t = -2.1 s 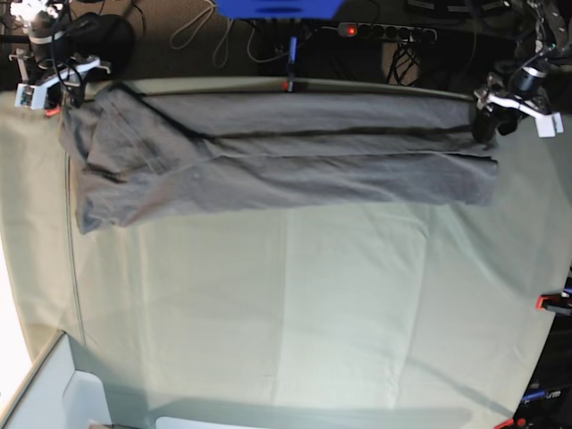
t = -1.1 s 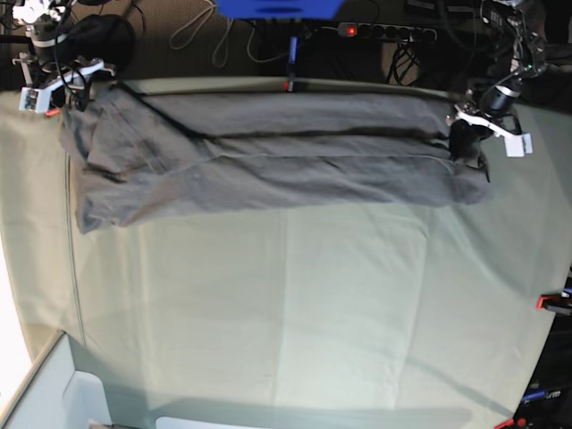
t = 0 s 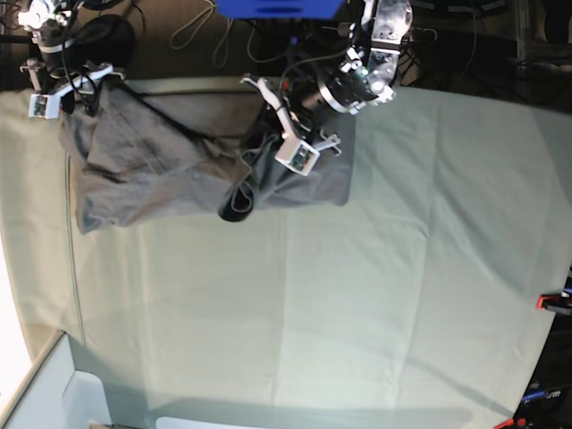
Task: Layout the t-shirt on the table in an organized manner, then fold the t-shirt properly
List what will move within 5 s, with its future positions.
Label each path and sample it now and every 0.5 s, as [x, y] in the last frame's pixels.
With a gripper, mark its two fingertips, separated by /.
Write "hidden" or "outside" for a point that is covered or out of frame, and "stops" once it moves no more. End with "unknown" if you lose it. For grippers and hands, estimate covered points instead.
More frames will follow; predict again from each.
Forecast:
grey t-shirt: [204, 153] [204, 153] [204, 151] [206, 150] [207, 150] [208, 150] [209, 150] [216, 150] [229, 150] [243, 150] [264, 151]
robot's left gripper: [249, 146]/[247, 145] [244, 149]/[242, 147] [236, 154]/[214, 134] [280, 174]/[257, 158] [377, 188]/[353, 181] [379, 181]/[355, 174] [379, 175]/[354, 168] [381, 176]/[356, 169] [384, 176]/[360, 168] [429, 181]/[405, 176] [486, 177]/[463, 178]
robot's right gripper: [92, 113]/[73, 110] [92, 113]/[73, 110] [85, 140]/[59, 136] [70, 182]/[45, 178] [97, 177]/[73, 174] [106, 173]/[83, 169] [101, 169]/[98, 168] [95, 162]/[93, 162] [84, 186]/[82, 186] [175, 182]/[172, 183] [277, 187]/[274, 189]

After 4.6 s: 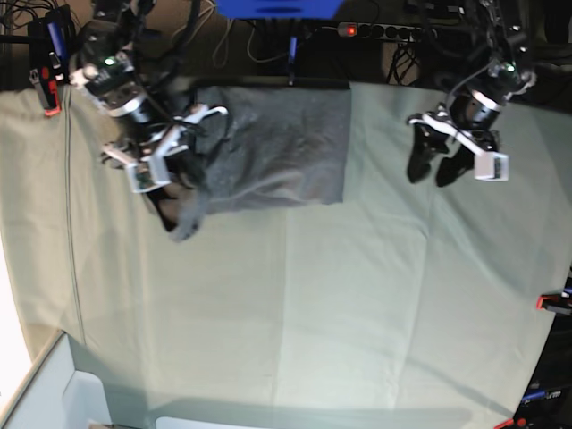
grey t-shirt: [250, 150] [267, 151] [273, 151] [273, 148] stops
robot's left gripper: [440, 181]/[416, 178] [493, 174]/[471, 176] [502, 172]/[479, 174] [501, 178]/[479, 180] [502, 187]/[480, 189] [496, 187]/[473, 189] stops
robot's right gripper: [196, 183]/[193, 184] [290, 183]/[287, 184] [318, 175]/[315, 177] [292, 199]/[266, 215] [268, 147]/[244, 159] [321, 100]/[302, 123] [323, 131]/[303, 149] [353, 71]/[339, 91] [348, 94]/[332, 118] [312, 209]/[291, 227] [364, 164]/[348, 182]

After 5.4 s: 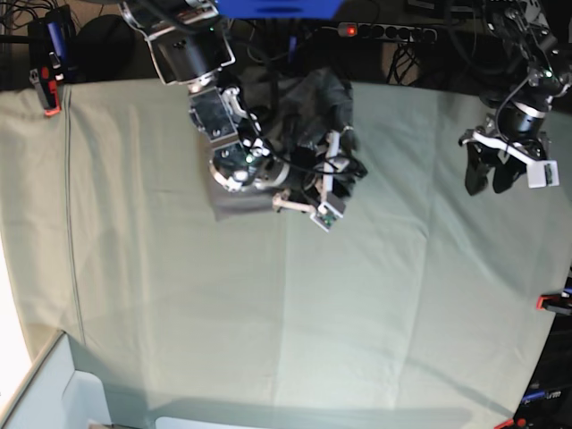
grey t-shirt: [276, 146] [278, 146] [279, 147] [279, 147] [277, 147] [257, 160] [236, 173] [215, 186] [216, 190] stops
robot's left gripper: [496, 188]/[473, 190] [454, 192]/[430, 191] [397, 155]/[364, 152] [348, 149]/[316, 143] [331, 147]/[301, 141] [305, 182]/[301, 180] [252, 211]/[250, 206] [218, 221]/[217, 215] [212, 241]/[205, 216] [205, 280]/[199, 252] [406, 276]/[384, 261]
robot's right gripper: [360, 173]/[344, 190] [338, 201]/[312, 224] [219, 164]/[188, 179] [210, 130]/[179, 143] [210, 115]/[180, 128] [178, 114]/[147, 125] [142, 125]/[111, 133] [124, 132]/[93, 138] [124, 132]/[93, 138] [124, 132]/[93, 138] [124, 138]/[95, 144]

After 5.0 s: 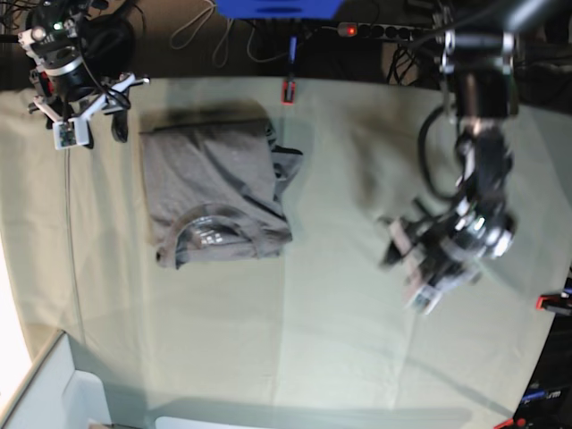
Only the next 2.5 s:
robot's left gripper: [406, 276]/[384, 261] [388, 148]/[388, 148] [420, 33]/[420, 33] [398, 2]/[398, 2] [418, 10]/[418, 10] [396, 7]/[396, 7]
robot's right gripper: [124, 138]/[95, 144] [121, 138]/[102, 142] [135, 44]/[134, 45] outside outside outside

